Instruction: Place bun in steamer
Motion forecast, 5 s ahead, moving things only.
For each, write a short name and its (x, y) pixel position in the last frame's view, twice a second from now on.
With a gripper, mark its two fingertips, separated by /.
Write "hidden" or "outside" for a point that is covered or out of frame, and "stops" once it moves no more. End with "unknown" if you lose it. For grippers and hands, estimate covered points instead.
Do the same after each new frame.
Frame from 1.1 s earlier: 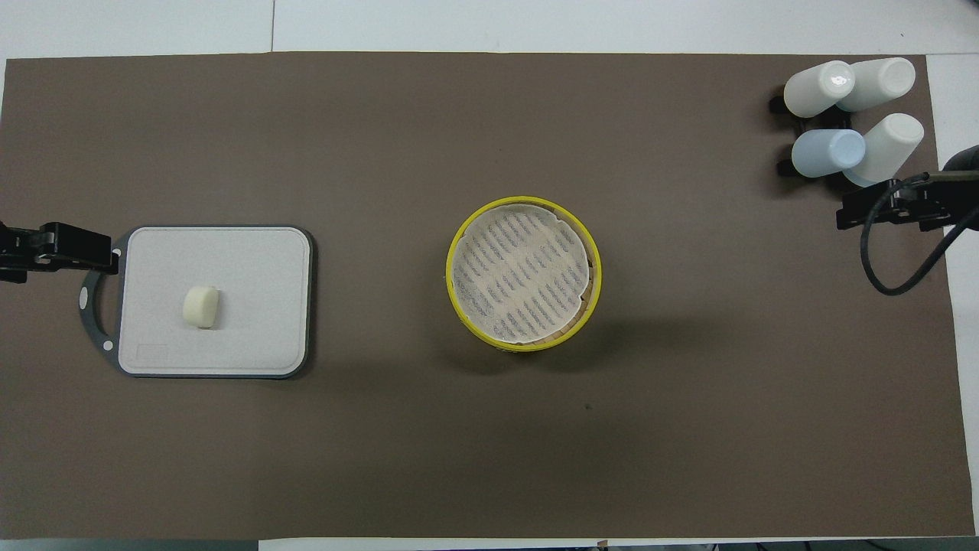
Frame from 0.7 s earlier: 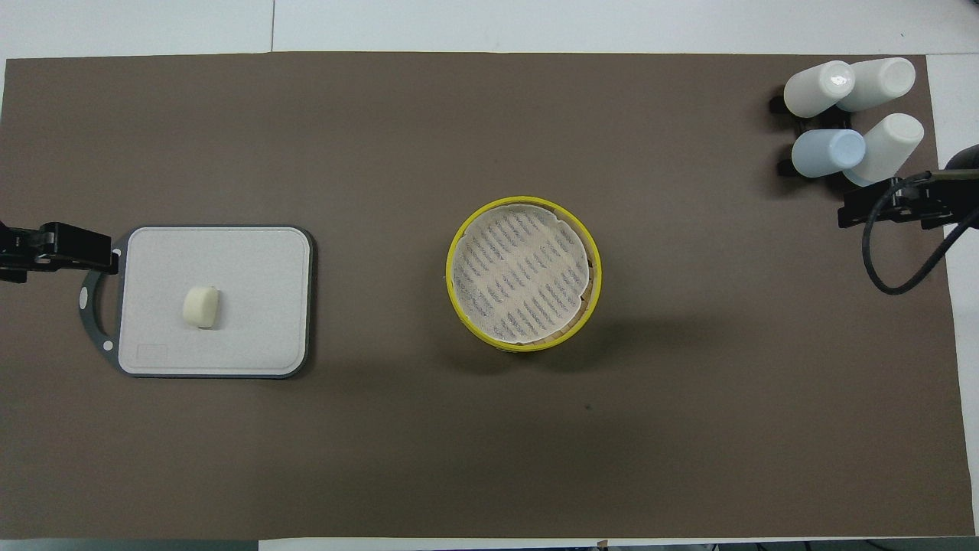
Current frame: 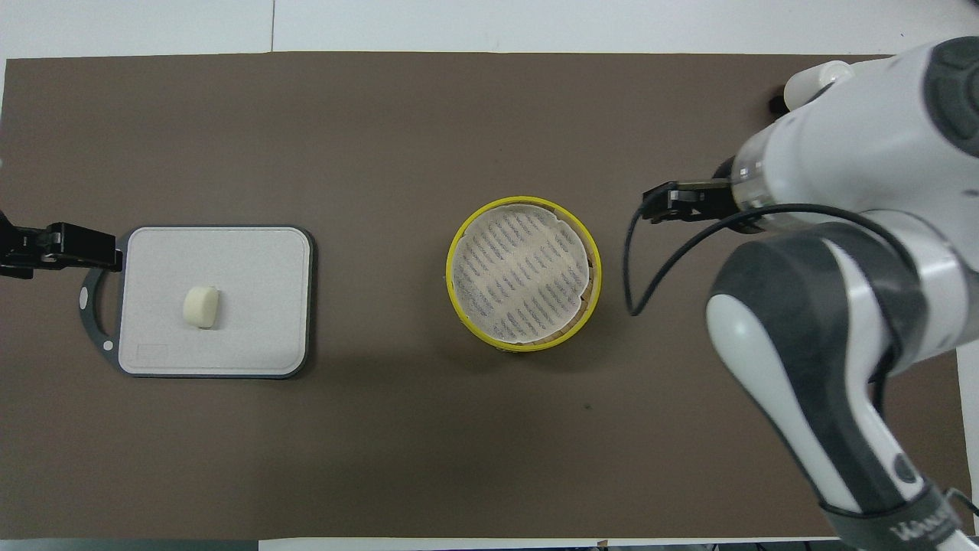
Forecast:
small white bun: (200, 306) (200, 306) (200, 306) (200, 306) (198, 281) hidden hidden hidden (505, 279) (505, 279) hidden
yellow-rimmed woven steamer lid: (523, 274) (523, 274) (523, 274) (543, 268) hidden hidden (859, 144) (853, 152) (844, 156) hidden (537, 269)
robot's left gripper: (111, 260)/(26, 268) (145, 280)/(78, 284) (213, 295)/(157, 295) (219, 306)/(178, 304) (199, 294)/(188, 294) (324, 207)/(312, 211) (502, 268)/(491, 271) (518, 270)/(491, 280) (445, 222)/(390, 253) (212, 223)/(138, 249) (166, 252)/(85, 268)
robot's right gripper: (736, 215)/(663, 214) (531, 264)/(464, 261) (478, 280)/(421, 275) (460, 275)/(448, 273) (550, 197)/(544, 197) (740, 138)/(734, 140) (786, 157)/(780, 159) (782, 169)/(776, 170) (753, 167)/(747, 168) (540, 222)/(534, 221) (457, 262)/(451, 261)

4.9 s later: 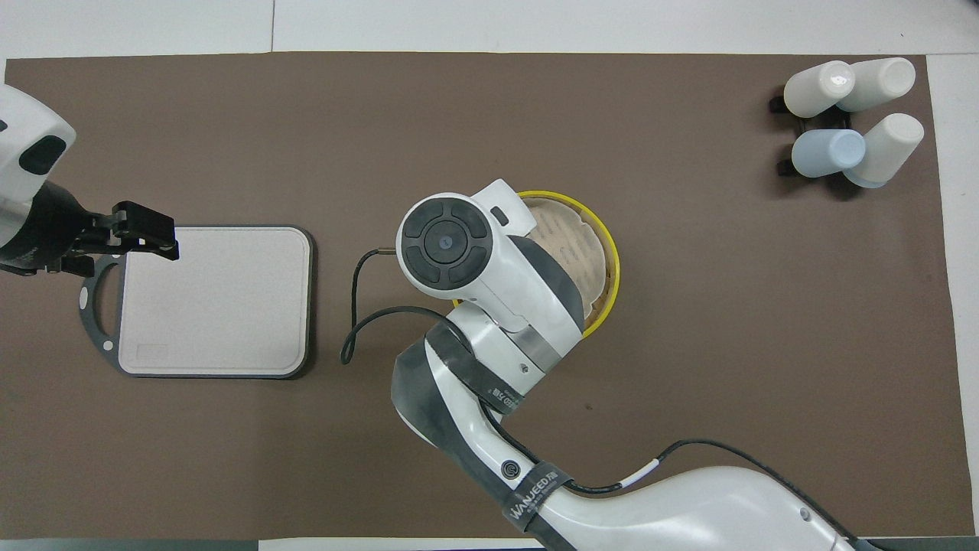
robot's left gripper: (171, 249)/(91, 266) (141, 264)/(57, 279) (126, 266)/(43, 281) (126, 267)/(44, 279) (111, 251)/(25, 260) stops
robot's right gripper: (466, 259)/(460, 259) (453, 257)/(447, 257) (449, 262)/(443, 262) (448, 265)/(443, 264) (460, 267)/(435, 264) (511, 245)/(451, 236) (607, 211)/(542, 213) (742, 181)/(670, 193) (864, 207)/(785, 218) (914, 209)/(835, 214) (908, 209)/(831, 212)

